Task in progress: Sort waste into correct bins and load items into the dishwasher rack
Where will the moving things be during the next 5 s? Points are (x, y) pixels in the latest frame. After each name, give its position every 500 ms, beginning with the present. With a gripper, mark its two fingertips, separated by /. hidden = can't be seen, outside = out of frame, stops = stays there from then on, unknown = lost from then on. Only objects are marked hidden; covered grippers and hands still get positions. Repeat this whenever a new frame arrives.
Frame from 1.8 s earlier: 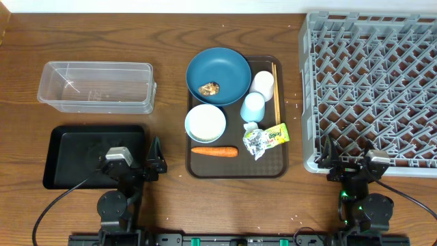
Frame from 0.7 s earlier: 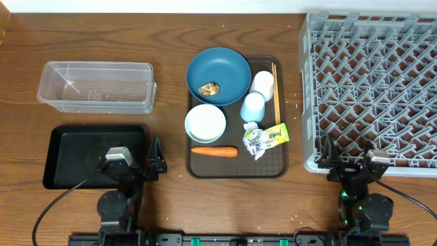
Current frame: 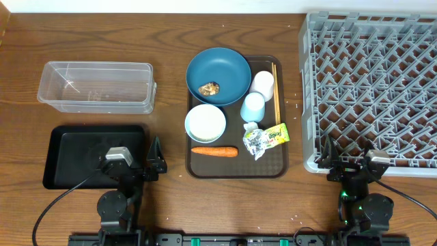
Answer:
robot's left gripper: (124, 140)/(157, 138) (145, 140)/(171, 142) (166, 148)/(185, 152) (161, 148)/(186, 146) (172, 138)/(206, 144) (180, 121)/(215, 127) (193, 111)/(226, 117) (210, 116)/(241, 123) (207, 122)/(236, 126) (212, 121)/(237, 125) (216, 120)/(240, 125)

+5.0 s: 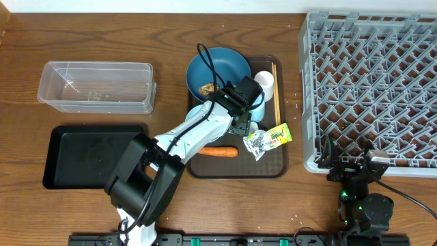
light blue bowl: (206, 123) (206, 123) (206, 123) (206, 123) (204, 123) (205, 121) (200, 119) (176, 119) (144, 126) (113, 133) (93, 136)
robot's left gripper: (216, 120)/(240, 125) (210, 121)/(234, 126) (213, 124)/(232, 128) (218, 125)/(227, 127) (223, 125)/(224, 126) (223, 124)/(224, 124) (224, 119)/(225, 119) (182, 107)/(182, 107) (129, 102)/(130, 102) (102, 112)/(102, 112) (89, 122)/(89, 122)

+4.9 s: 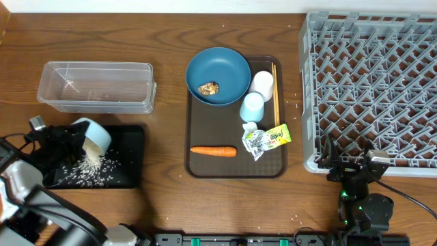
light blue bowl: (94, 136) (93, 137) (92, 137) (91, 137) (90, 136) (87, 134) (79, 128) (71, 122) (74, 121) (83, 122) (93, 122)
robot's left gripper: (88, 123)/(88, 122) (93, 121)/(92, 120) (82, 124)/(82, 123) (78, 126)/(78, 126) (77, 126)/(76, 125) (78, 126)/(77, 126) (67, 118)/(67, 117) (65, 115)/(64, 115) (81, 106)/(81, 105) (78, 104)/(78, 103) (81, 112)/(80, 111)

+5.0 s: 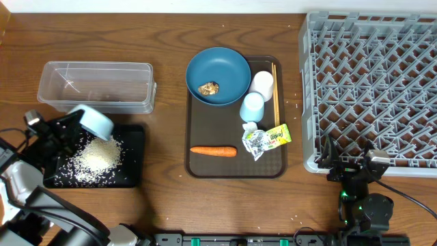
light blue bowl: (92, 122) (101, 112) (109, 102) (169, 112) (195, 123) (208, 125) stops
robot's left gripper: (82, 112)/(81, 111) (71, 106)/(71, 106) (114, 94)/(115, 94) (180, 102)/(180, 102) (211, 114)/(211, 114) (221, 124)/(222, 124) (214, 128)/(227, 129) (194, 142)/(209, 138) (200, 159)/(218, 145) (214, 166)/(231, 154) (213, 159)/(229, 147)

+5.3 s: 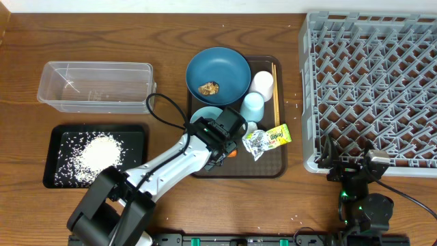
orange carrot: (214, 151) hidden (208, 161) (205, 162) (205, 162) (204, 163) (203, 163) (186, 158) (145, 147) (127, 150) (108, 153)
robot's left gripper: (211, 157)/(227, 145) (213, 161)/(228, 147) (209, 171)/(222, 159) (198, 167)/(211, 155) (198, 167)/(210, 154) (202, 166)/(209, 159) (203, 165)/(207, 161) (201, 160)/(205, 156) (138, 142)/(141, 136) (86, 147)/(87, 141) (87, 159)/(92, 134)

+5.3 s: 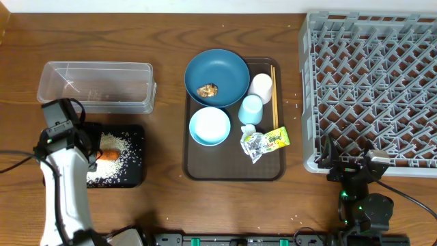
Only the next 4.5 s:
robot's left gripper: (88, 158)/(93, 132) (133, 135)/(143, 106) (180, 125)/(210, 112) (185, 74)/(218, 71) (200, 79)/(230, 81) (207, 84)/(235, 95) (210, 91)/(236, 105) (212, 92)/(233, 105) (214, 96)/(232, 108) (222, 97)/(230, 103)

